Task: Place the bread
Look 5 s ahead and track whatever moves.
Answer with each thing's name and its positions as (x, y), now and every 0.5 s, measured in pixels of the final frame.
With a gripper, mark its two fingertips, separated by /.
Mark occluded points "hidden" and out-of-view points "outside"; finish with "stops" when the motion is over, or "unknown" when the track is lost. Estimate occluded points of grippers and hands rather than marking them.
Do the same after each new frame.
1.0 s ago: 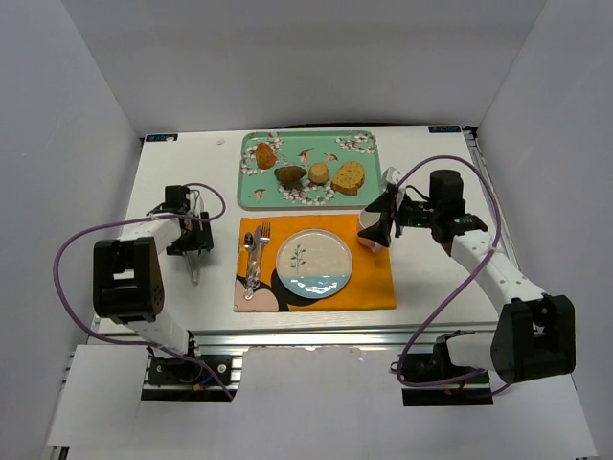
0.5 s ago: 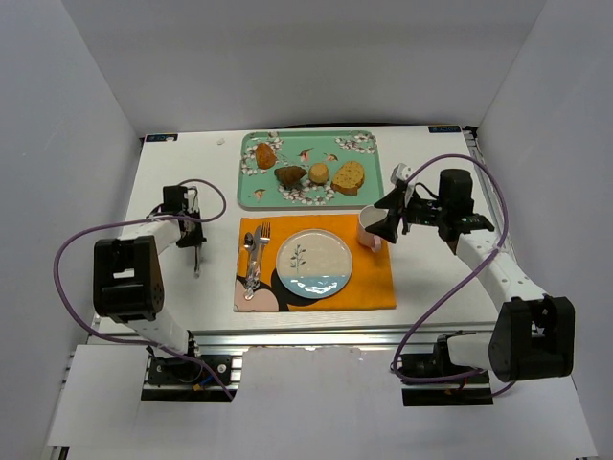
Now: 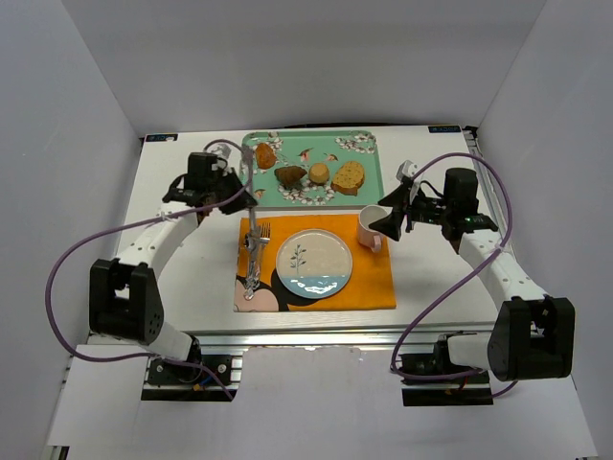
metal tongs: (251, 194) (287, 195) (300, 205) (306, 194) (306, 196) (307, 192) (307, 192) (307, 198) stops
robot's left gripper: (255, 203)/(255, 203) (287, 207)/(295, 202) (297, 218)/(306, 211) (306, 203)/(313, 195) (308, 207)/(313, 196) (310, 200)/(314, 188) (310, 202)/(313, 190) (311, 206)/(314, 194) (312, 203)/(314, 191) (313, 204)/(314, 197) (313, 202)/(315, 197)

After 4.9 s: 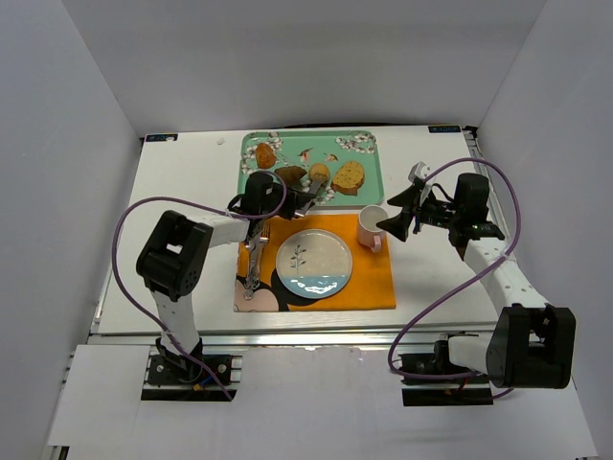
small round bread bun: (319, 172) (317, 202) (315, 232) (313, 254) stops
metal tongs: (309, 196) (300, 226) (291, 256) (284, 277) (282, 278) (280, 280) (279, 280) (273, 277) (252, 243) (212, 243) (201, 242)
robot's left gripper: (314, 201)/(315, 197) (305, 207)/(307, 203) (283, 284)/(285, 280) (279, 294)/(289, 280) (280, 290)/(286, 282) (279, 291)/(285, 282) (279, 291)/(285, 281) (275, 290)/(277, 287) (231, 230)/(234, 230) (193, 244)/(196, 244) (195, 249)/(208, 249)
robot's right gripper: (376, 223)/(387, 202) (377, 223)/(388, 202) (376, 224)/(387, 202) (376, 224)/(386, 203) (376, 224)/(386, 203) (376, 224)/(386, 203) (376, 224)/(386, 203) (376, 225)/(386, 203) (375, 226)/(384, 203) (362, 241)/(366, 213) (341, 257)/(341, 228)

